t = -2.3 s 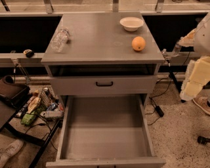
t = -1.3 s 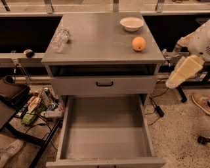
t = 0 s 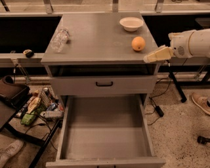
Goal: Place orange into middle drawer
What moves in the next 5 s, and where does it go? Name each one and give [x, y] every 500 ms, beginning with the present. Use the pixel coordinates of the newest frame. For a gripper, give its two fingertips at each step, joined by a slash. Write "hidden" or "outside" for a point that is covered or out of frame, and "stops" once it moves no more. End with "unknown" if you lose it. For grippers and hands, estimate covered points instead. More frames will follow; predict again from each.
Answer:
orange: [138, 44] [138, 44] [137, 44] [135, 43] [134, 43] [134, 43] [136, 41] [148, 50] [155, 69] [148, 85] [147, 85]
white gripper with yellow fingers: [145, 60]/[169, 35] [133, 53]/[156, 33] [126, 50]/[146, 34] [125, 48]/[136, 38] [128, 48]/[133, 40] [128, 48]/[133, 40] [130, 46]/[134, 38] [142, 56]/[146, 46] [148, 76]/[152, 66] [143, 91]/[146, 81] [141, 92]/[145, 82]

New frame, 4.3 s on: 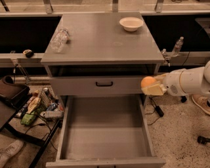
orange: [149, 84] [147, 85] [137, 95] [121, 109] [105, 123] [99, 128] [95, 131] [94, 133] [94, 133] [95, 136] [96, 136]
white gripper with yellow fingers: [143, 91]/[147, 81] [142, 92]/[145, 82] [131, 101]/[135, 92] [116, 115]/[119, 106] [101, 129]/[104, 121] [95, 134]/[98, 126] [92, 137]/[94, 130] [90, 139]/[93, 132] [90, 140]/[93, 132] [88, 142]/[96, 128] [87, 144]/[100, 124]

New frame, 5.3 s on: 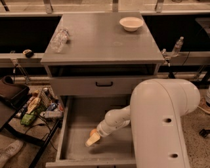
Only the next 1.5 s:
white gripper with yellow fingers: [87, 145]/[100, 124] [91, 149]/[104, 123] [96, 153]/[107, 121] [99, 155]/[109, 120]

